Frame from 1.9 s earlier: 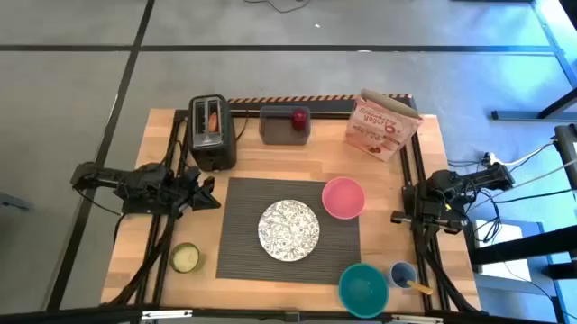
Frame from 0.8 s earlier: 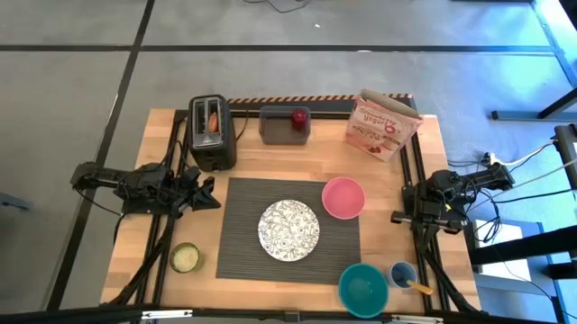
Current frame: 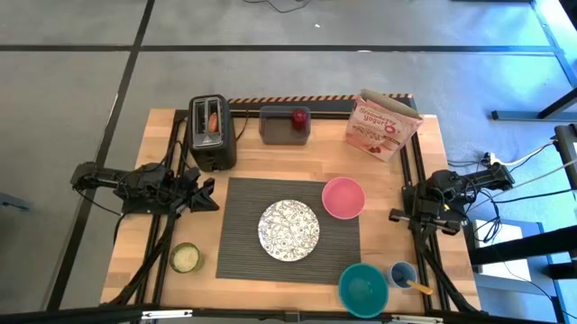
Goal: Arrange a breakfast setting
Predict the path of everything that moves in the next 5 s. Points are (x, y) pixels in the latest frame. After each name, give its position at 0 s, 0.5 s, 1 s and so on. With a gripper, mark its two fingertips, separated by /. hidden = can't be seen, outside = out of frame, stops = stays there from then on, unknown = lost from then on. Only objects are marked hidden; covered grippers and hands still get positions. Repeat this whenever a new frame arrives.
robot's left gripper: (218, 209)/(218, 209) (225, 169)/(225, 170) (219, 161)/(219, 162) (218, 154)/(218, 154) (246, 135)/(246, 135) (274, 124)/(274, 125) (294, 125)/(294, 126) (301, 122)/(301, 123) (334, 109)/(335, 110) (354, 96)/(356, 100) (357, 89)/(361, 97)
robot's right gripper: (418, 250)/(418, 250) (378, 214)/(378, 214) (369, 187)/(369, 187) (369, 183)/(369, 183) (368, 179)/(368, 179) (368, 179)/(368, 179) (368, 179)/(368, 179) (367, 178)/(367, 178) (367, 176)/(367, 176) (365, 178)/(365, 178) (365, 181)/(365, 181)

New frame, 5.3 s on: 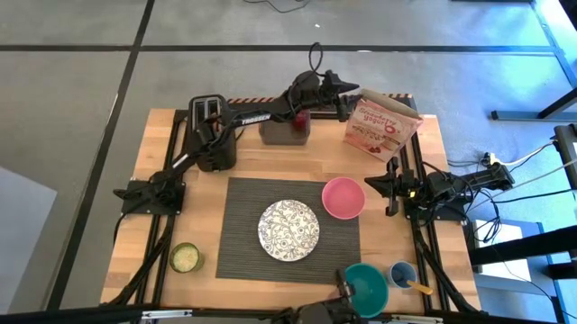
pink strawberry yogurt cereal bag: (381, 124) (387, 128) (388, 128) (390, 128) (390, 129) (390, 132) (384, 130) (369, 129) (346, 139) (323, 151) (325, 154)
robot's left gripper: (360, 89)/(364, 98) (366, 105)/(367, 114) (366, 116)/(364, 126) (365, 113)/(365, 123) (366, 113)/(367, 123) (371, 124)/(371, 125) (365, 118)/(365, 119) (350, 116)/(350, 116) (316, 129)/(316, 129) (288, 141)/(288, 141) (290, 143)/(290, 143)
robot's right gripper: (365, 181)/(365, 181) (365, 180)/(365, 180) (365, 180)/(365, 180) (366, 177)/(366, 177) (366, 177)/(366, 177) (366, 177)/(366, 177) (366, 179)/(366, 175) (365, 185)/(366, 170) (365, 184)/(367, 169) (369, 172)/(372, 157) (346, 169)/(348, 152)

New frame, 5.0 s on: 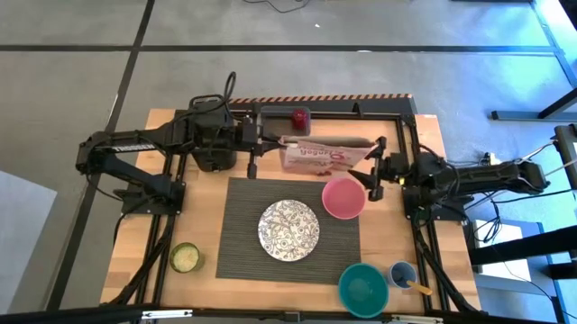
pink strawberry yogurt cereal bag: (325, 154) (324, 154) (327, 145) (351, 137) (355, 139) (362, 138) (350, 139) (347, 140) (344, 138) (326, 149) (305, 164)
robot's left gripper: (290, 143)/(290, 143) (290, 142)/(290, 143) (268, 118)/(270, 129) (265, 126)/(267, 137) (271, 121)/(278, 140) (297, 138)/(299, 159) (312, 144)/(311, 167) (311, 146)/(310, 161) (307, 146)/(307, 159) (283, 145)/(282, 157) (267, 162)/(268, 173)
robot's right gripper: (346, 169)/(348, 152) (336, 162)/(336, 160) (348, 151)/(348, 151) (366, 148)/(366, 148) (372, 148)/(372, 148) (376, 148)/(376, 148) (359, 148)/(359, 148) (355, 149)/(355, 148) (348, 158)/(349, 144) (363, 164)/(364, 151) (376, 168)/(377, 156)

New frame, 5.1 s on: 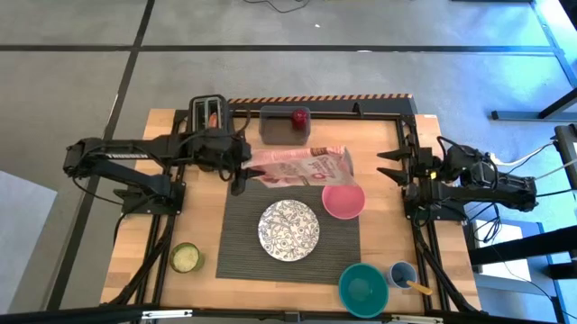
pink strawberry yogurt cereal bag: (300, 167) (306, 170) (312, 173) (314, 173) (314, 175) (316, 176) (317, 175) (316, 175) (317, 179) stops
robot's left gripper: (265, 162)/(266, 173) (269, 160)/(270, 171) (274, 159)/(275, 170) (277, 159)/(278, 171) (276, 160)/(277, 172) (278, 164)/(279, 176) stops

